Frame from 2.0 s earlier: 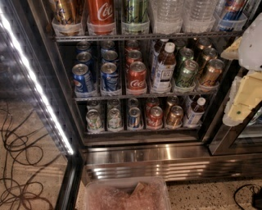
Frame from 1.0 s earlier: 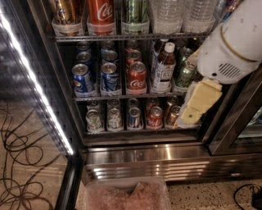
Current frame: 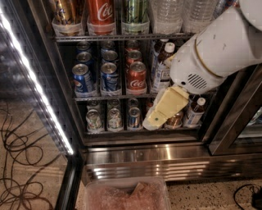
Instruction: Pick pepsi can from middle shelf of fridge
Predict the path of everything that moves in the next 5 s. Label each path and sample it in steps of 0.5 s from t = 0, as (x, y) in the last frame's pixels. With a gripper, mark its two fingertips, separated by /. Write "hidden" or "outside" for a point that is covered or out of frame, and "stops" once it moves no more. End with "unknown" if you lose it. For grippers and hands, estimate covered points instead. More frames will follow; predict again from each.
yellow two-finger gripper: (145, 127)/(164, 62) (108, 131)/(141, 70) (89, 132)/(130, 72) (74, 132)/(121, 75) (57, 137)/(113, 87) (48, 141)/(111, 99) (54, 143)/(122, 108) (58, 141)/(127, 109) (61, 139)/(132, 110) (62, 135)/(133, 108) (66, 123)/(137, 100)

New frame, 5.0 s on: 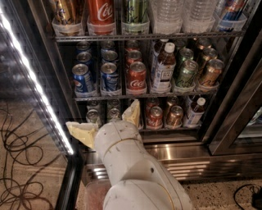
yellow two-finger gripper: (66, 123)/(137, 100) (64, 119)/(134, 97) (63, 115)/(130, 94) (61, 111)/(127, 91) (61, 107)/(126, 90) (59, 106)/(124, 91) (57, 105)/(122, 92) (65, 99)/(113, 93) (72, 94)/(106, 90) (69, 90)/(100, 85) (65, 85)/(93, 80)

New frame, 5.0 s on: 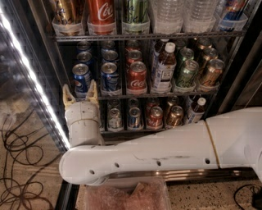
blue Pepsi can: (83, 79) (83, 79) (81, 79) (79, 78) (79, 78) (80, 79) (81, 79) (81, 78) (82, 77) (80, 74) (82, 76)
yellow two-finger gripper: (65, 85)/(93, 80) (65, 80)/(92, 75) (63, 76)/(90, 72) (62, 74)/(88, 69) (64, 74)/(89, 70) (66, 74)/(90, 70) (68, 74)/(91, 71) (68, 74)/(91, 71) (68, 72)/(93, 69) (66, 69)/(93, 65) (67, 71)/(95, 67)

